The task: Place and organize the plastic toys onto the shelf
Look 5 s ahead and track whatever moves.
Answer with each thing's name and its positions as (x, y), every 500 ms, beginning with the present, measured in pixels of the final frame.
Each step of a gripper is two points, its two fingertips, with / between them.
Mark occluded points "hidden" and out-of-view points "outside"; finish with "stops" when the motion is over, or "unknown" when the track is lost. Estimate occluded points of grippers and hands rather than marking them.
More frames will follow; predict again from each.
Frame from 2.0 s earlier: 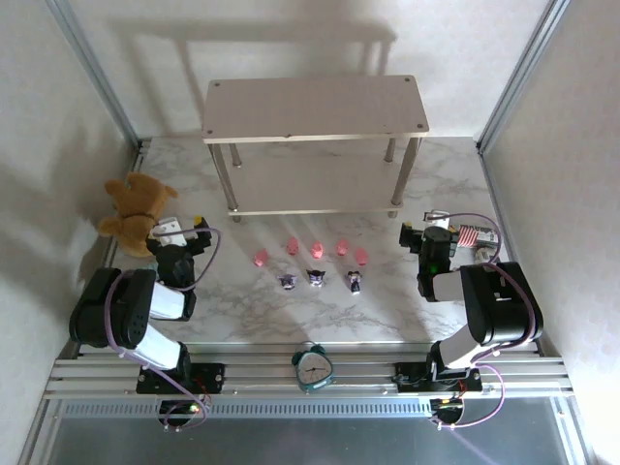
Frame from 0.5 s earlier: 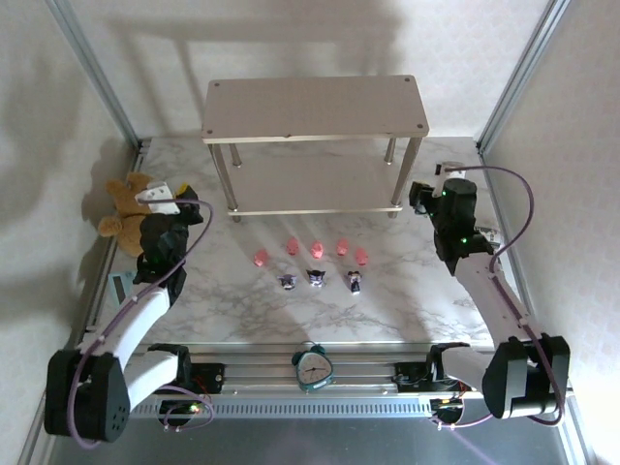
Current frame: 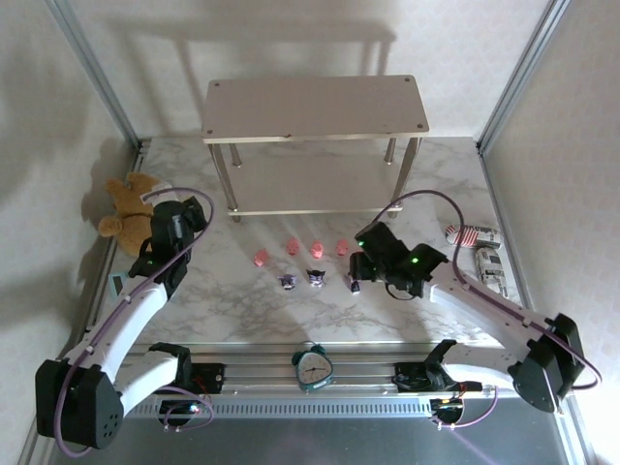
robot's right gripper: (358, 264)/(380, 264) (347, 280)/(367, 281) (347, 285)/(365, 287) (349, 283)/(362, 285) (352, 284)/(359, 284) (356, 244)/(363, 244) (360, 216)/(367, 215) (358, 200)/(365, 200) (357, 198)/(364, 197) (356, 196)/(365, 196) (352, 197)/(369, 197)

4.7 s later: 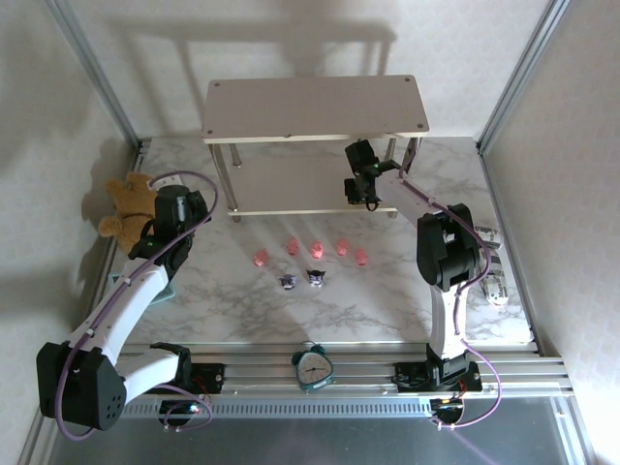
robot's left gripper: (184, 199)/(194, 195) (183, 199)/(193, 195) (182, 200)/(192, 196) (229, 229)/(241, 228) (258, 262)/(269, 263) (274, 278)/(284, 281) (276, 283)/(289, 285) (276, 283)/(294, 286) (277, 277)/(297, 280) (276, 278)/(294, 281) (282, 278)/(295, 280)
robot's right gripper: (356, 196)/(365, 196) (351, 198)/(370, 197) (357, 204)/(379, 204) (361, 225)/(385, 225) (356, 245)/(380, 247) stops

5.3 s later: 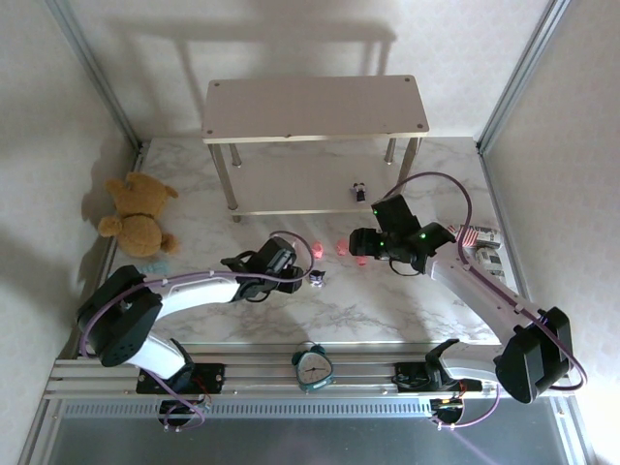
robot's left gripper: (285, 273)/(297, 275) (283, 231)/(296, 234) (293, 202)/(305, 206) (296, 196)/(307, 201) (301, 191)/(312, 196) (304, 192)/(315, 197) stops
robot's right gripper: (356, 244)/(380, 247) (356, 243)/(380, 246) (351, 237)/(375, 240) (344, 235)/(368, 237) stops

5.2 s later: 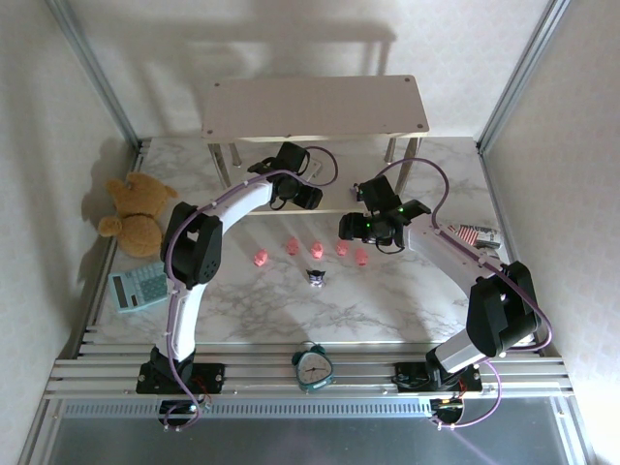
black-eared purple figurine: (316, 277) (316, 277) (316, 277) (316, 277) (316, 277) (316, 277) (316, 277) (317, 277) (318, 277) (308, 268) (296, 258)
robot's left gripper: (302, 192)/(317, 200) (299, 195)/(314, 203) (294, 189)/(310, 197) (281, 216)/(299, 224) (293, 256)/(310, 265) (298, 266)/(314, 276) (301, 271)/(316, 281) (306, 273)/(320, 283) (311, 273)/(322, 282) (313, 276)/(320, 282) (297, 253)/(303, 259)

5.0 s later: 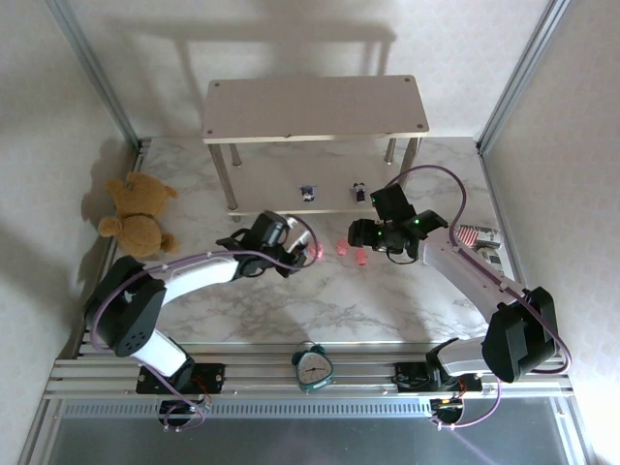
black-eared purple figurine: (296, 258) (283, 232) (268, 205) (268, 202) (268, 200) (268, 198) (268, 197) stops
robot's left gripper: (296, 253)/(302, 258) (264, 204)/(272, 208) (266, 204)/(273, 209) (263, 202)/(270, 207) (264, 200)/(271, 204) (265, 198)/(272, 203) (262, 198)/(272, 204) (261, 199)/(271, 206) (258, 199)/(270, 206) (255, 198)/(268, 206) (253, 198)/(267, 205)

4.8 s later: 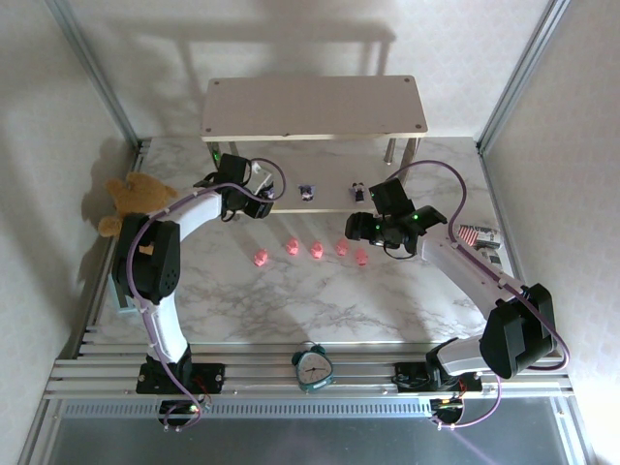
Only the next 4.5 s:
robot's left gripper: (253, 198)/(267, 205) (249, 197)/(264, 204) (244, 193)/(259, 200) (241, 190)/(258, 196) (237, 176)/(254, 181) (249, 185)/(256, 186) (264, 205)/(265, 205) (269, 210)/(269, 210) (266, 206)/(266, 206) (264, 201)/(264, 201)

